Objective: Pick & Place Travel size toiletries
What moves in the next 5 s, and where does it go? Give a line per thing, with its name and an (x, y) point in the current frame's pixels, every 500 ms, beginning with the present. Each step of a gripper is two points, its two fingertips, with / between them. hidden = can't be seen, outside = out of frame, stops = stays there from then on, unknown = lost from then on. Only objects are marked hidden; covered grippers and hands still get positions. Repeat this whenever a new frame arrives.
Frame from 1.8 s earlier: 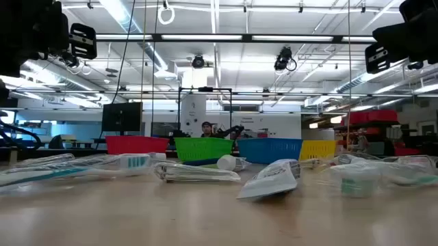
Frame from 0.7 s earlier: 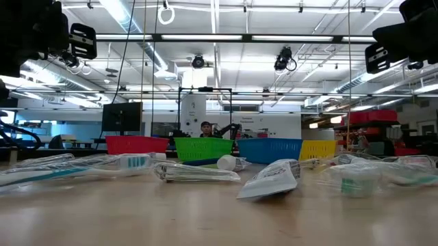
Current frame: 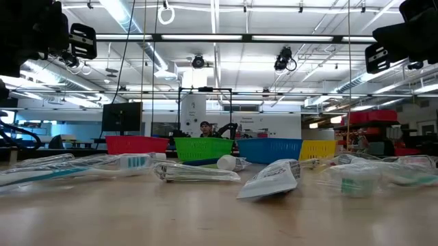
robot's left gripper: (58, 7)/(43, 2) (58, 7)/(43, 2) (58, 8)/(43, 2) (63, 7)/outside (99, 26)/(91, 19) (117, 42)/(107, 29) (131, 58)/(127, 48) (141, 77)/(139, 70) (123, 125)/(122, 122) (117, 147)/(116, 146) (120, 161)/(118, 161)
robot's right gripper: (375, 35)/(374, 36) (375, 35)/(374, 36) (375, 35)/(374, 36) (375, 35)/(374, 36) (372, 30)/(371, 30) (372, 16)/(371, 16) (343, 19)/(343, 19) (315, 29)/(314, 35) (295, 67)/(295, 74) (271, 81)/(272, 85) (265, 84)/(266, 87)

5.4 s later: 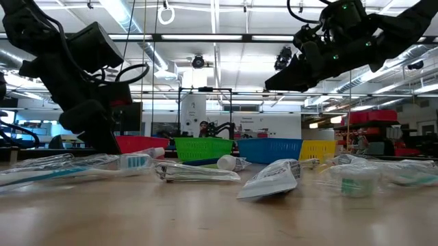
small white-capped toothpaste tube: (142, 154) (136, 152) (136, 144) (137, 137) (137, 129) hidden hidden hidden hidden hidden hidden
robot's left gripper: (118, 165)/(117, 165) (118, 160)/(118, 160) (133, 116)/(133, 116) (138, 103)/(138, 103) (131, 132)/(131, 132) (130, 148)/(130, 149) (129, 150)/(130, 151) (130, 143)/(133, 145) (136, 109)/(139, 107) (122, 110)/(124, 105) (89, 122)/(96, 116)

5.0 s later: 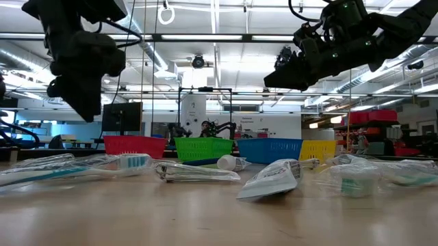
clear plastic-wrapped toiletry: (45, 162) (45, 162) (44, 162) (43, 163) (72, 145) (122, 115) (171, 85) (193, 100) (197, 114) (198, 122) hidden
robot's left gripper: (89, 122)/(96, 116) (61, 151)/(72, 149) (46, 168)/(58, 168) (47, 171)/(52, 171) (80, 149)/(84, 148) (136, 119)/(139, 118) (178, 84)/(180, 83) (200, 96)/(202, 94) (204, 118)/(207, 117) (208, 129)/(210, 128) (210, 143)/(213, 143)
robot's right gripper: (264, 81)/(265, 84) (264, 81)/(265, 85) (264, 82)/(265, 85) (268, 91)/(269, 94) (263, 81)/(262, 85) (263, 100)/(261, 104) stops

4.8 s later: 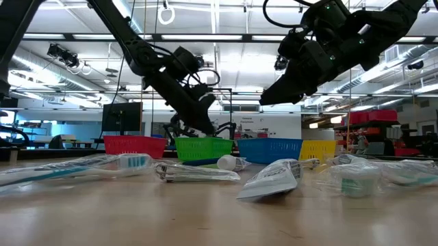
robot's left gripper: (211, 134)/(213, 134) (210, 146)/(213, 146) (206, 148)/(211, 148) (206, 109)/(210, 107) (195, 82)/(199, 79) (181, 81)/(184, 79) (160, 73)/(161, 69) (157, 70)/(158, 66) stops
robot's right gripper: (262, 98)/(260, 103) (262, 99)/(260, 103) (262, 99)/(260, 103) (260, 94)/(258, 100) (255, 82)/(253, 89) (250, 66)/(247, 74) (224, 81)/(224, 88) (211, 133)/(210, 135) (220, 159)/(219, 158) (229, 166)/(228, 165) (229, 160)/(229, 160)

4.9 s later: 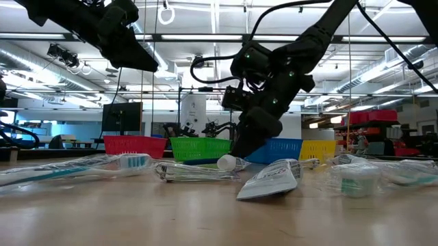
robot's right gripper: (229, 164)/(229, 164) (237, 126)/(238, 127) (269, 122)/(271, 122) (273, 147)/(275, 147) (271, 153)/(273, 152) (272, 154)/(276, 153) (268, 148)/(271, 147) (275, 132)/(278, 130) (321, 95)/(323, 96) (360, 117)/(365, 116) (371, 161)/(380, 158)

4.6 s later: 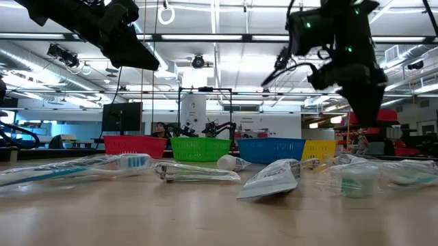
pink and white toiletry packet: (366, 164) (366, 164) (366, 164) (356, 142) (343, 114) (330, 120) hidden hidden hidden hidden hidden
robot's left gripper: (158, 68)/(159, 64) (160, 65)/(161, 61) (160, 64)/(161, 59) (160, 64)/(161, 59) (160, 64)/(161, 59) (160, 63)/(161, 58) (161, 62)/(161, 57) (161, 60)/(160, 54) (161, 59)/(160, 53) (161, 59)/(159, 53) (167, 37)/(165, 29)
robot's right gripper: (366, 128)/(373, 126) (375, 167)/(384, 163) (377, 174)/(380, 172) (367, 161)/(368, 160) (339, 115)/(341, 115) (310, 110)/(312, 110) (314, 137)/(316, 138) (308, 139)/(314, 140) (297, 116)/(303, 118) (295, 101)/(296, 105) (312, 106)/(312, 112)

